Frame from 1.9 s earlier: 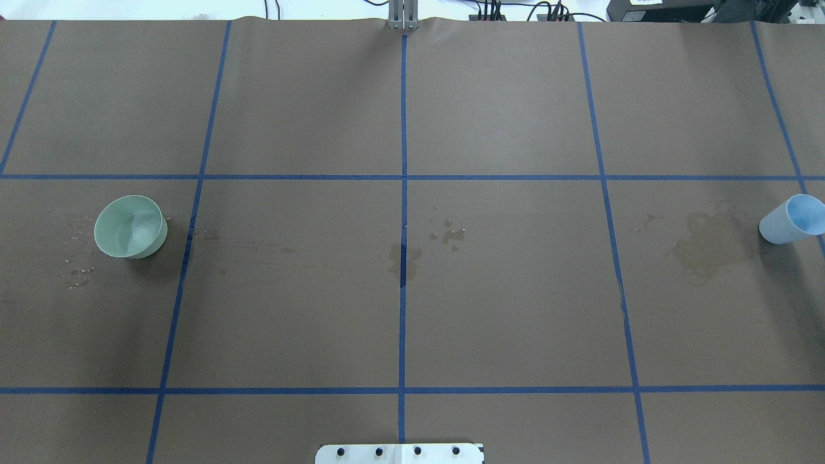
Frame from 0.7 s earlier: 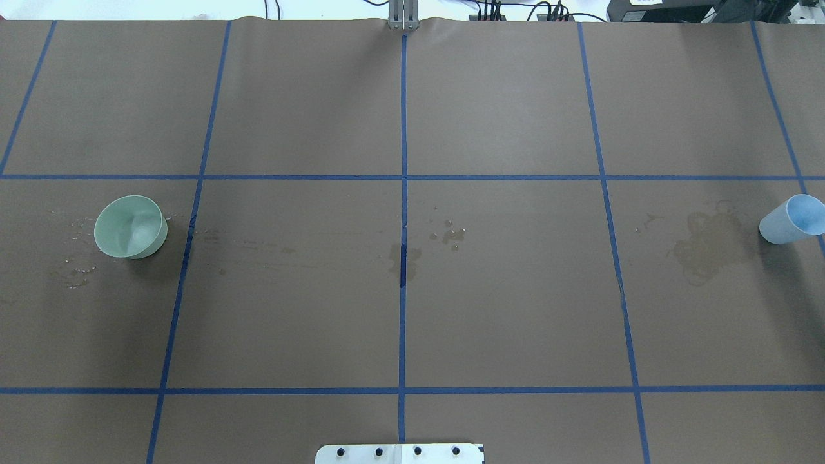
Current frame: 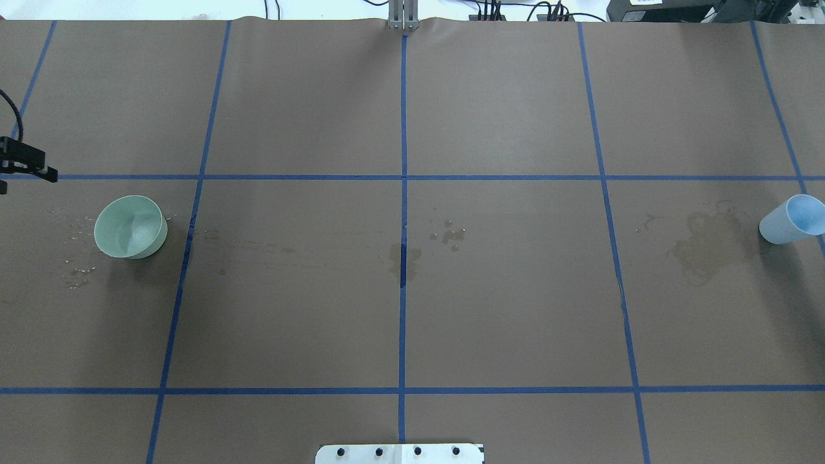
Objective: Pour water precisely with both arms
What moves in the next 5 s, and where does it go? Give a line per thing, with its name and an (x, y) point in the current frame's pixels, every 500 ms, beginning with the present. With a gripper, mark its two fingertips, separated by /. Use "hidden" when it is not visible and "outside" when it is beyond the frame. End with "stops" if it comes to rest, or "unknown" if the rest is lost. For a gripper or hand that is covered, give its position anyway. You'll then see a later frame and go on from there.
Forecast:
pale green bowl: (130, 227) (130, 227) (130, 227) (130, 231) (130, 234) (129, 167) (223, 129) (305, 155) (386, 181) (401, 186) (401, 186)
robot's left gripper: (5, 190)/(52, 179) (64, 226)/(110, 218) (75, 240)/(120, 233) (89, 244)/(118, 239) (103, 241)/(105, 241) (96, 182)/(98, 182) (208, 148)/(210, 147) (356, 185)/(358, 184) (376, 199)/(378, 197) (371, 202)/(390, 189) (340, 156)/(384, 124)

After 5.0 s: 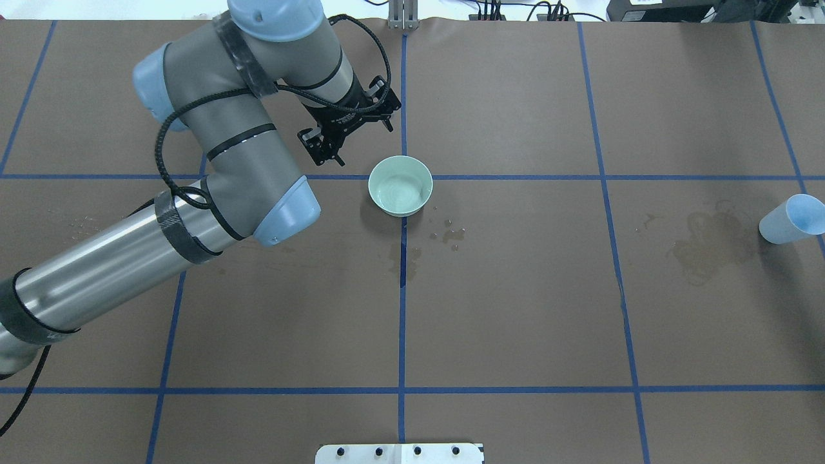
robot's left gripper: (339, 154)/(383, 122) (332, 143)/(377, 109) (326, 146)/(371, 112) (321, 153)/(366, 120) (317, 158)/(361, 126) (315, 160)/(359, 128) (311, 162)/(355, 130) stops
robot's right gripper: outside outside outside outside (797, 250)/outside (788, 234)/outside (785, 236)/outside (777, 234)/outside (765, 231)/(817, 235) (753, 230)/(806, 231) (758, 227)/(811, 228)

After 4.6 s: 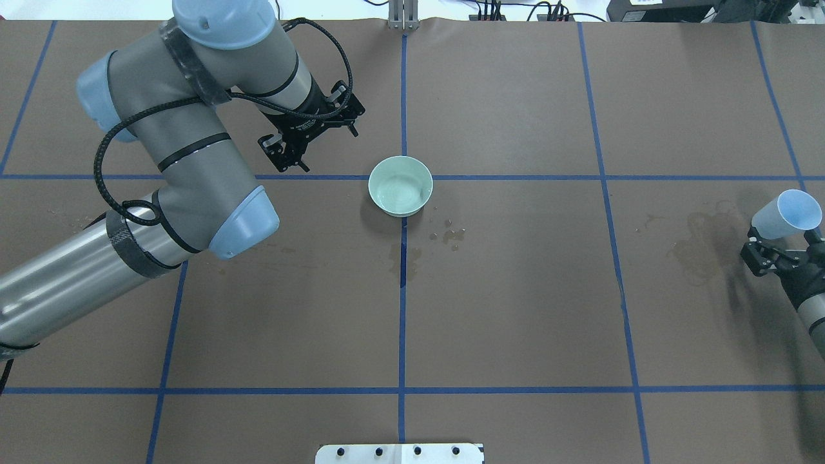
light blue cup: (788, 214) (788, 214) (788, 215) (790, 214) (789, 204) (786, 178) (763, 135) (717, 110) (645, 115) (560, 139) (477, 166)
robot's left gripper: (307, 165)/(351, 133) (308, 164)/(352, 132) (306, 165)/(350, 133) (305, 166)/(349, 134) (307, 165)/(351, 133) (309, 163)/(354, 131) (281, 157)/(331, 128) (191, 167)/(247, 151) (137, 172)/(196, 162) (88, 161)/(148, 155) (82, 161)/(143, 156)
robot's right gripper: (753, 230)/(805, 231) (761, 225)/(815, 227) (760, 218)/(814, 221) (762, 214)/(815, 217) (757, 203)/(806, 205) (762, 178)/(801, 177) (733, 143)/(771, 135) (686, 126)/(718, 105) (630, 135)/(658, 109) (545, 153)/(572, 125) (459, 186)/(489, 160)

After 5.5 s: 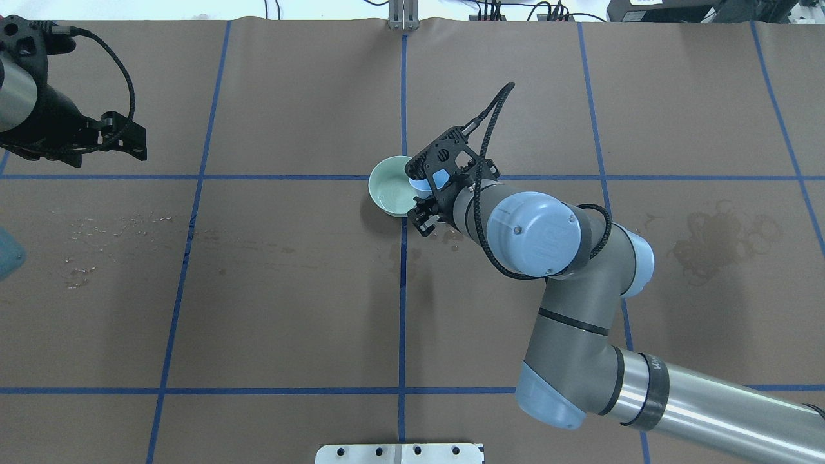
light blue cup: (434, 188) (434, 205) (433, 205) hidden hidden (430, 201) (429, 206) (428, 197) (427, 188) (475, 188) (564, 196)
robot's right gripper: (420, 201)/(450, 176) (423, 221)/(450, 196) (421, 217)/(446, 191) (419, 214)/(443, 187) (415, 212)/(438, 184) (418, 218)/(441, 189) (419, 223)/(440, 193) (410, 222)/(433, 192) (407, 205)/(433, 178) (428, 177)/(462, 156) (550, 160)/(591, 150)

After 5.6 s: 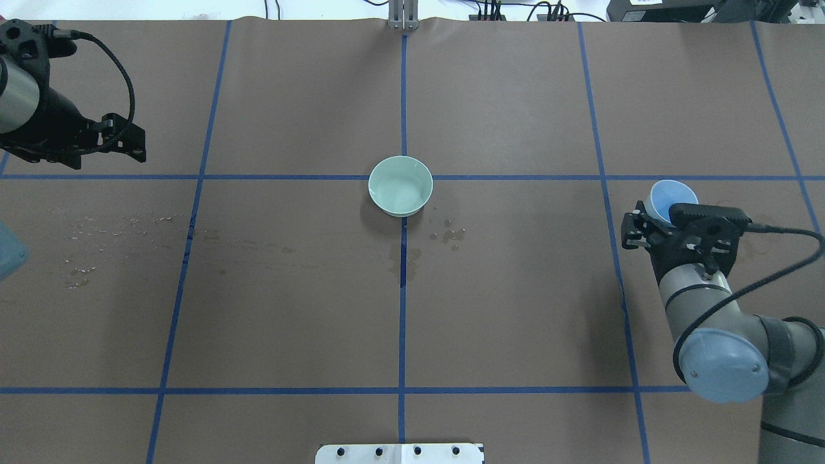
light blue cup: (669, 205) (677, 239) (685, 271) (687, 273) (688, 277) stops
robot's left gripper: (81, 163)/(141, 157) (81, 163)/(141, 157) (81, 164)/(141, 158) (82, 165)/(142, 159) (82, 165)/(142, 159) (83, 164)/(143, 158) (84, 163)/(144, 157) (84, 163)/(144, 157) (85, 163)/(145, 158) (112, 153)/(171, 146) (266, 144)/(319, 127)
robot's right gripper: (638, 205)/(681, 209) (664, 240)/(706, 247) (657, 265)/(697, 270) (662, 269)/(702, 273) (660, 269)/(709, 274) (657, 268)/(710, 274) (661, 265)/(715, 271) (667, 259)/(723, 265) (673, 239)/(733, 243) (685, 189)/(753, 190) (713, 148)/(785, 143)

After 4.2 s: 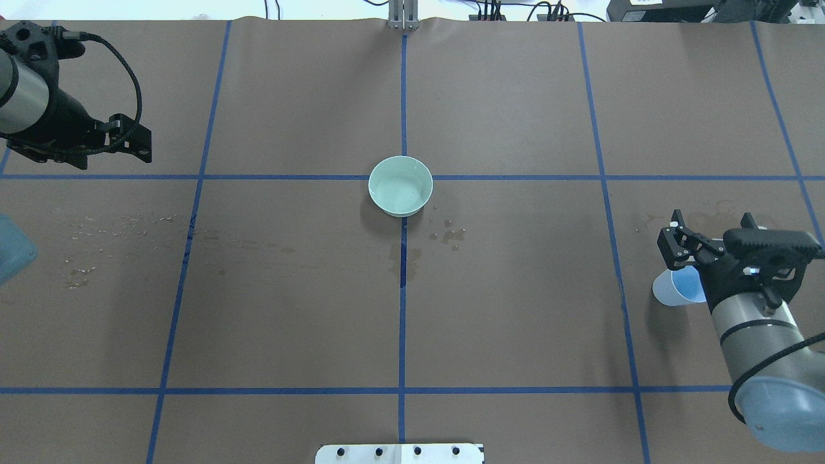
pale green bowl: (401, 186) (401, 186) (401, 186) (401, 186) (401, 186) (402, 186) (403, 173) (384, 148) (286, 157) (185, 186) (110, 228)
robot's left gripper: (88, 163)/(148, 157) (178, 145)/(234, 133) (308, 148)/(357, 130) (339, 172)/(384, 157) (350, 192)/(393, 179) (362, 194)/(388, 186) (375, 186)/(376, 186) (363, 153)/(364, 152) (262, 166)/(264, 165) (148, 192)/(150, 192) (90, 231)/(92, 231)
robot's right gripper: (677, 215)/(742, 218) (694, 168)/(764, 167) (715, 136)/(786, 130) (737, 119)/(802, 109) (778, 118)/outside (796, 124)/outside (805, 126)/outside (822, 140)/outside outside outside outside

